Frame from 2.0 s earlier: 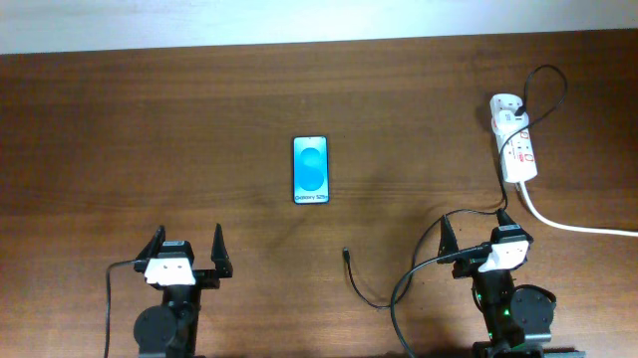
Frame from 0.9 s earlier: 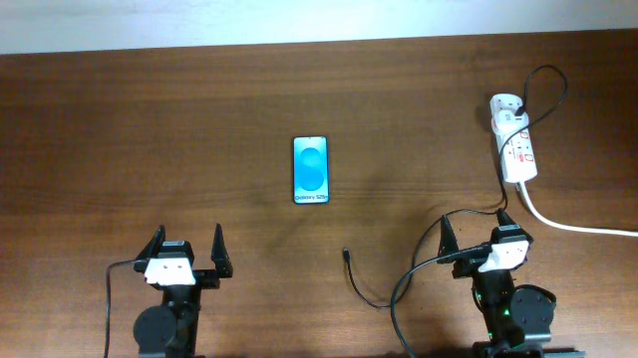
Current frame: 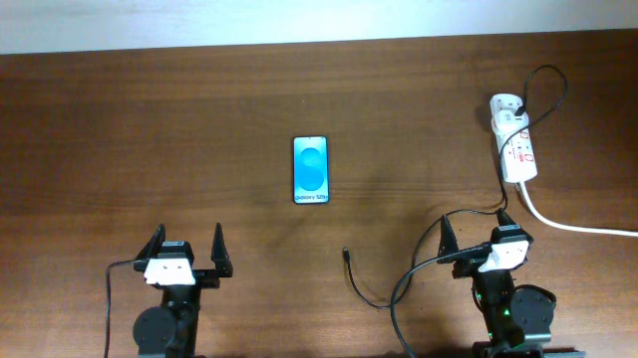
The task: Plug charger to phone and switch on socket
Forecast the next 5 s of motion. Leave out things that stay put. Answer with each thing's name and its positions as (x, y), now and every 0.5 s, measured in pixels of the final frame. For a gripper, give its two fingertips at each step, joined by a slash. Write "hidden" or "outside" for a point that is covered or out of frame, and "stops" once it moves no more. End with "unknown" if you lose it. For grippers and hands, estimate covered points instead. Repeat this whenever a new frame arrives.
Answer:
robot's left gripper: (162, 229)/(215, 226) (117, 221)/(187, 219) (155, 114)/(218, 129) (209, 140)/(262, 141) (246, 160)/(296, 155) (269, 117)/(317, 108) (283, 157)/(326, 152) (287, 157)/(330, 155) (293, 170)/(335, 168) stops

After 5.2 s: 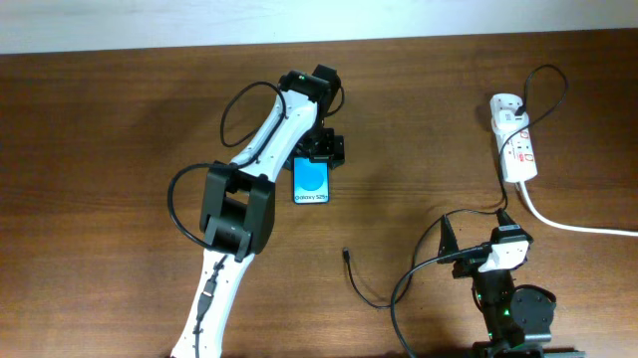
blue-screen smartphone: (310, 170) (310, 170) (310, 170) (308, 170) (306, 170) (304, 167) (323, 153) (335, 125) (326, 106) (318, 102) (318, 102)
robot's left gripper: (292, 169)/(334, 167) (291, 170)/(333, 167) (290, 171)/(332, 168) (290, 173)/(330, 171) (291, 173)/(324, 170) (288, 166)/(322, 163) (318, 170)/(348, 160) (330, 133)/(340, 104) (316, 117)/(318, 81) stops

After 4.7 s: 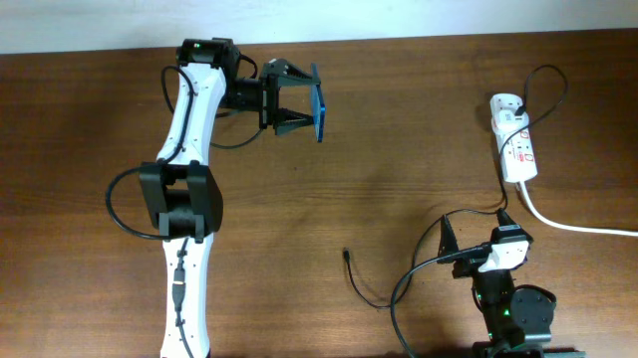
robot's left gripper: (317, 117)/(319, 81) (317, 117)/(319, 81) (317, 117)/(319, 81) (317, 117)/(319, 81) (317, 117)/(319, 80) (317, 118)/(319, 80) (317, 118)/(319, 80) (317, 118)/(319, 80) (317, 120)/(319, 74) (317, 114)/(318, 77) (317, 104)/(318, 87)
robot's right gripper: (445, 217)/(497, 210) (445, 217)/(497, 210) (423, 232)/(464, 203) (406, 170)/(437, 144) (334, 144)/(374, 139) (302, 114)/(335, 113) (311, 108)/(331, 108) (316, 107)/(327, 106) (318, 104)/(319, 104) (334, 103)/(334, 104) (326, 106)/(326, 107)

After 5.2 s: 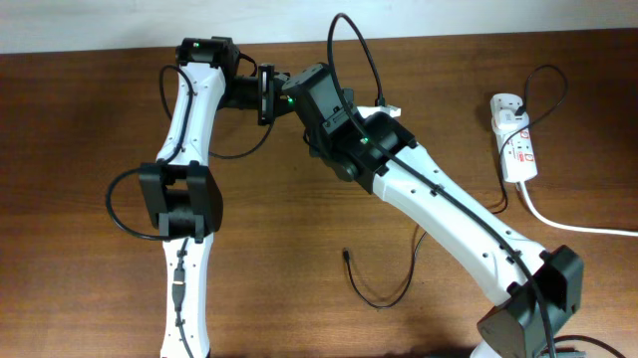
blue-screen smartphone: hidden hidden (270, 106) (239, 108) (243, 108) (243, 108) (243, 109) (249, 103) (285, 59) stops
black charger cable plug: (346, 255) (346, 255) (346, 255) (346, 255) hidden hidden hidden hidden (327, 165) (315, 146) (302, 126)
robot's left gripper: (318, 101)/(318, 91) (318, 98)/(318, 96) (312, 96)/(312, 95) (236, 105)/(238, 104) (239, 106)/(240, 105) (238, 106)/(240, 105) (238, 106)/(240, 105) (238, 107)/(240, 107) (286, 55)/(286, 55) stops
robot's right gripper: (323, 106)/(323, 107) (321, 83)/(322, 122) (374, 179)/(433, 182) (347, 250)/(370, 252) (343, 263)/(358, 265) (343, 260)/(358, 262) (345, 261)/(357, 262) (351, 261)/(356, 261) (326, 169)/(327, 168) (305, 134)/(306, 134) (294, 123)/(294, 123)

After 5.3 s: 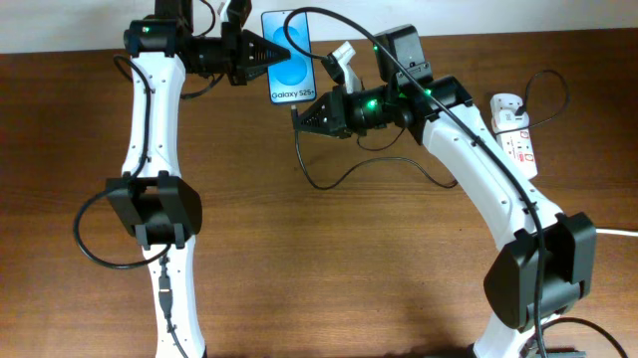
blue-screen smartphone: (289, 57) (270, 75) (251, 93) (251, 95) (258, 87) (288, 47) (296, 51) (303, 53) stops
black charger cable plug: (294, 113) hidden hidden (346, 239) (345, 227) (330, 158) (316, 130) (308, 112) stops
robot's left gripper: (288, 54)/(288, 54) (285, 59)/(285, 58) (245, 93)/(246, 92) (245, 95)/(246, 94) (245, 96)/(246, 95) (288, 46)/(288, 45) (297, 48)/(297, 48) (302, 52)/(302, 51) stops
robot's right gripper: (296, 125)/(297, 125) (306, 143)/(306, 143) (354, 239)/(373, 239) (338, 240)/(350, 243) (346, 248)/(348, 249) (329, 160)/(329, 160) (303, 131)/(303, 131) (307, 121)/(307, 122) stops

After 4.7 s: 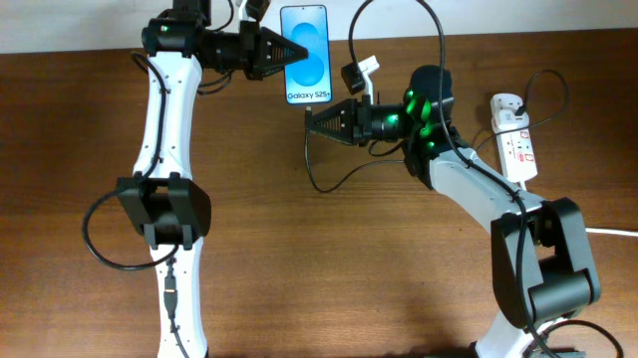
blue-screen smartphone: (306, 55) (306, 55) (308, 56) (308, 57) (308, 57) (308, 57) (308, 58) (308, 59) (307, 61) (292, 84) (262, 125)
black charger cable plug: (308, 114) (311, 115) (310, 115) (310, 116) (310, 116) (310, 116) (310, 115) (310, 115) (310, 117) (296, 133) (267, 164)
robot's left gripper: (305, 53)/(305, 52) (305, 53)/(305, 52) (307, 54)/(307, 54) (307, 55)/(307, 55) (307, 55)/(307, 55) (307, 56)/(307, 55) (307, 56)/(307, 56) (311, 58)/(311, 57) (311, 59)/(311, 58) (312, 69)/(312, 68) (278, 136)/(279, 136)
robot's right gripper: (307, 125)/(307, 125) (310, 125)/(310, 125) (309, 125)/(309, 126) (310, 126)/(310, 126) (310, 126)/(310, 126) (310, 125)/(310, 126) (309, 124)/(309, 124) (313, 124)/(313, 124) (315, 122)/(315, 122) (318, 92)/(321, 104) (345, 160)/(372, 177)

